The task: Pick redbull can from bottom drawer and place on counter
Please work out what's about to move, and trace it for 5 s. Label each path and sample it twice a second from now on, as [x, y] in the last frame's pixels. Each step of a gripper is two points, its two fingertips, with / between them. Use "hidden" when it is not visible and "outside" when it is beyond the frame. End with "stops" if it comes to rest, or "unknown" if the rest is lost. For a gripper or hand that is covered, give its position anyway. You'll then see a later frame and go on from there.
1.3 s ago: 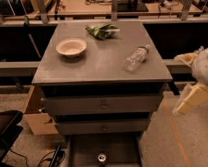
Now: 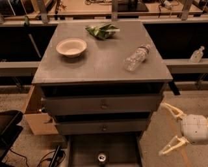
robot gripper: [161, 104]/[159, 154] [157, 110]/[152, 159] [152, 116]/[145, 163] [137, 131]/[133, 166] [126, 139]/[124, 166] [124, 141]/[121, 166] [122, 142]/[118, 166] [117, 141]/[114, 166] [112, 140]/[110, 166] [111, 141]/[108, 166] [106, 142]/[103, 166]

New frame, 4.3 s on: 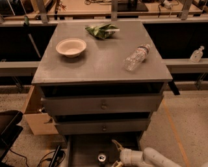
Red Bull can: [102, 161] [102, 161] [102, 161] [102, 161] [102, 161] [101, 162] [101, 162] [104, 158] [110, 149] [117, 141] [123, 133]
robot gripper: [112, 140]/[110, 166] [107, 142]/[105, 166] [102, 143]/[100, 166] [99, 147]/[97, 166] [96, 152]/[93, 165] [95, 154]/[93, 164] [95, 156]/[94, 163] [99, 150]/[98, 158] [105, 141]/[104, 148] [112, 131]/[111, 138] [118, 122]/[116, 128]

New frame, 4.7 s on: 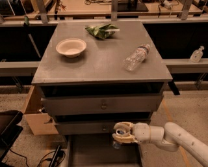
Red Bull can: [119, 138] [124, 130] [130, 121] [142, 103] [153, 83] [160, 66] [155, 57] [147, 39] [137, 30] [127, 27] [118, 28]
robot gripper: [114, 128]/[113, 135] [120, 118]/[118, 125] [125, 109]/[124, 115] [136, 88]/[134, 94] [147, 65]/[145, 71] [154, 45]/[152, 50] [149, 37]/[148, 42] [140, 20]/[139, 23] [130, 12]/[129, 14] [120, 9]/[119, 12] [111, 11]/[109, 14]

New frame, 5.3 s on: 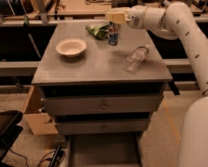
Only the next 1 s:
Red Bull can: [114, 30] [111, 36] [109, 42]
robot gripper: [107, 14]/[106, 16] [104, 20]/[103, 23] [102, 27]/[100, 30]

